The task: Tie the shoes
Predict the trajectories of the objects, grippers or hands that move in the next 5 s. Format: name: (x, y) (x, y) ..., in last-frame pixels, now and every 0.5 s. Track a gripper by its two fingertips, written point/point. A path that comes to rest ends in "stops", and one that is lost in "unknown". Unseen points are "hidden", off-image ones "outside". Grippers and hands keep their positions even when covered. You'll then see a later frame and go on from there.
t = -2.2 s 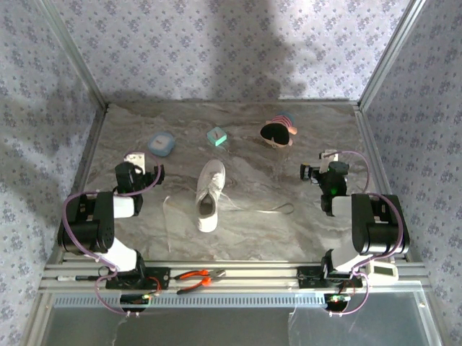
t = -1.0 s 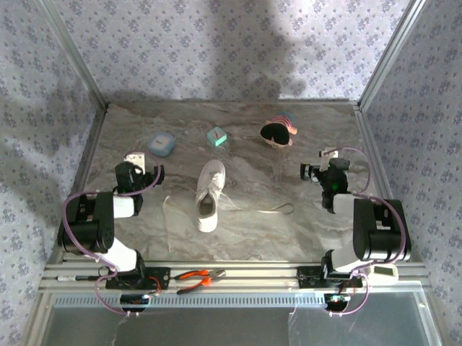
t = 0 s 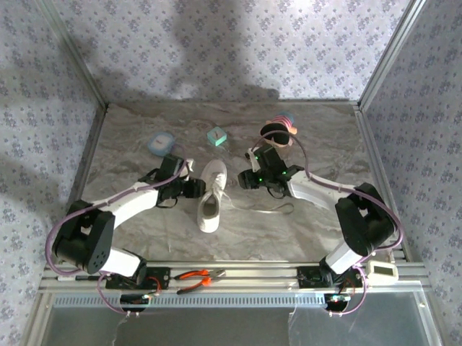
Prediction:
white shoelace: (221, 203) (222, 203) (222, 203) (222, 203) (221, 202) (221, 200) (225, 197) (235, 189) (242, 185) (241, 189) (237, 193)
robot's left gripper: (191, 189)/(204, 189) (162, 188)/(179, 186) (153, 213)/(168, 208) (160, 203)/(160, 203) (155, 181)/(162, 179) (158, 207)/(166, 205) (166, 195)/(166, 195) (215, 160)/(215, 160) (238, 185)/(238, 185) (233, 186)/(246, 196) (161, 174)/(176, 171)
robot's right gripper: (242, 178)/(252, 175) (266, 183)/(283, 184) (287, 205)/(305, 208) (293, 208)/(295, 208) (294, 190)/(294, 190) (284, 185)/(284, 185) (291, 180)/(291, 180) (298, 157)/(298, 157) (290, 151)/(290, 151) (283, 152)/(283, 152) (240, 166)/(240, 166)

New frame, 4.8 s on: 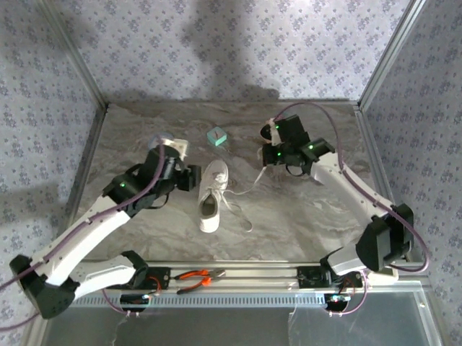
white shoelace: (237, 192) (238, 193) (239, 193) (240, 193) (240, 193) (241, 193) (236, 186) (225, 183) (228, 187) (236, 190) (237, 195)
robot's left gripper: (183, 167)/(198, 170) (178, 184)/(191, 183) (203, 180)/(213, 185) (233, 200)/(232, 212) (245, 209)/(241, 222) (243, 222)/(242, 225) (232, 196)/(232, 197) (170, 163)/(170, 163) (200, 198)/(200, 198) (244, 212)/(244, 212) (236, 191)/(243, 210)
robot's right gripper: (265, 154)/(265, 154) (246, 166)/(246, 166) (279, 167)/(279, 167) (284, 166)/(284, 166) (281, 169)/(281, 169) (281, 166)/(281, 166) (281, 163)/(281, 163) (276, 161)/(276, 161) (273, 153)/(273, 153) (273, 149)/(273, 149) (265, 151)/(265, 151)

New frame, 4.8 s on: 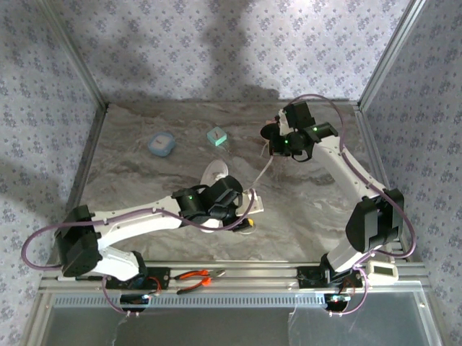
white shoelace: (239, 192) (233, 200) (228, 209) (223, 212) (219, 210) stops
robot's left gripper: (246, 203)/(251, 221) (181, 166)/(197, 177) (158, 190)/(172, 187) (168, 201)/(176, 192) (172, 198)/(177, 184) (178, 203)/(182, 186) (182, 201)/(184, 183) (181, 187)/(181, 186) (186, 186)/(186, 186) (191, 198)/(191, 198) (192, 199)/(192, 199)
robot's right gripper: (271, 149)/(271, 149) (237, 164)/(237, 164) (212, 193)/(212, 193) (204, 193)/(204, 193) (189, 187)/(189, 187) (186, 190)/(186, 190) (186, 192)/(186, 192) (182, 205)/(192, 196) (212, 192)/(221, 179) (205, 194)/(210, 175) (196, 193)/(197, 179)

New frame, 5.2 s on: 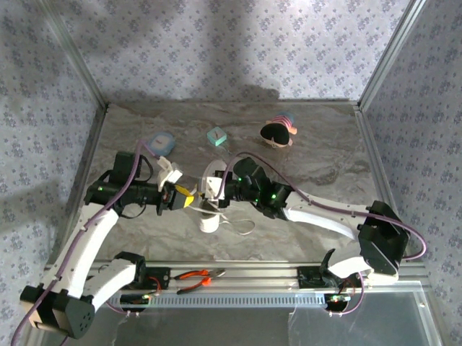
robot's left gripper: (193, 199)/(193, 199) (189, 186)/(194, 194) (195, 188)/(200, 193) (200, 192)/(200, 192) (196, 201)/(196, 201) (199, 213)/(199, 213) (198, 209)/(198, 209) (201, 202)/(201, 202) (205, 199)/(205, 199) (203, 201)/(203, 201) (203, 202)/(203, 202)
robot's right gripper: (197, 188)/(197, 188) (201, 190)/(201, 190) (201, 189)/(201, 189) (203, 191)/(204, 183) (219, 189)/(225, 179) (221, 186)/(226, 183) (219, 184)/(223, 182) (216, 187)/(220, 186) stops

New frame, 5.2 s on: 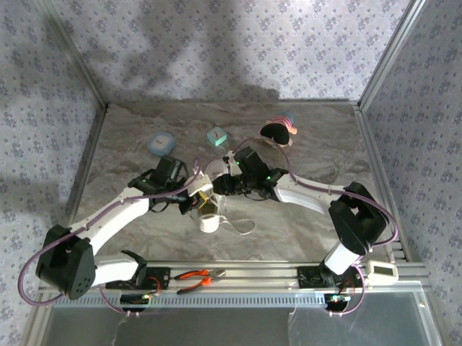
white shoelace: (219, 208) (219, 208) (219, 208) (219, 208) (219, 208) (220, 205) (221, 203) (220, 202) (219, 200) (216, 199) (220, 190)
robot's left gripper: (205, 201)/(205, 201) (207, 197)/(207, 197) (207, 196)/(207, 196) (207, 193)/(207, 193) (207, 193)/(207, 193) (199, 189)/(205, 199) (201, 179)/(209, 188) (211, 175)/(211, 175) (195, 158)/(195, 158) (187, 159)/(187, 159) (160, 140)/(160, 140)
robot's right gripper: (212, 188)/(217, 188) (211, 187)/(216, 188) (210, 187)/(216, 188) (210, 188)/(212, 188) (211, 187)/(211, 187) (214, 181)/(214, 181) (211, 164)/(211, 164) (207, 165)/(213, 163) (252, 208)/(266, 206) (251, 222)/(257, 220) (276, 201)/(276, 201)

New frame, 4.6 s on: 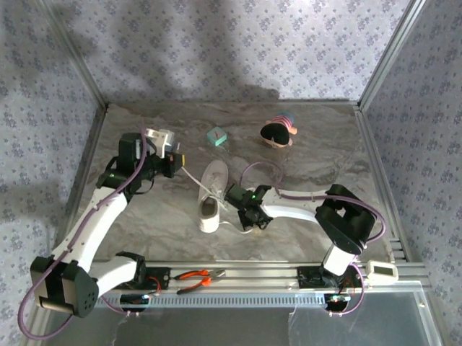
white shoelace: (216, 199) (221, 188) (216, 190) (212, 192) (212, 199) (212, 198) (212, 196) (212, 194) (210, 192) (210, 195) (210, 196)
robot's left gripper: (183, 157)/(183, 157) (150, 139)/(150, 139) (110, 168)/(110, 168) (109, 180)/(115, 177) (161, 177)/(171, 182) (194, 187)/(197, 199) (206, 192)/(206, 198) (200, 191)/(200, 191) (187, 184)/(187, 184) (182, 189)/(182, 189) (187, 190)/(187, 190)
robot's right gripper: (254, 220)/(255, 220) (282, 190)/(282, 190) (290, 182)/(290, 182) (282, 196)/(283, 195) (246, 202)/(255, 191) (228, 208)/(234, 195) (222, 202)/(225, 192) (228, 191)/(228, 191) (233, 190)/(233, 190) (248, 196)/(248, 196) (240, 203)/(246, 192)

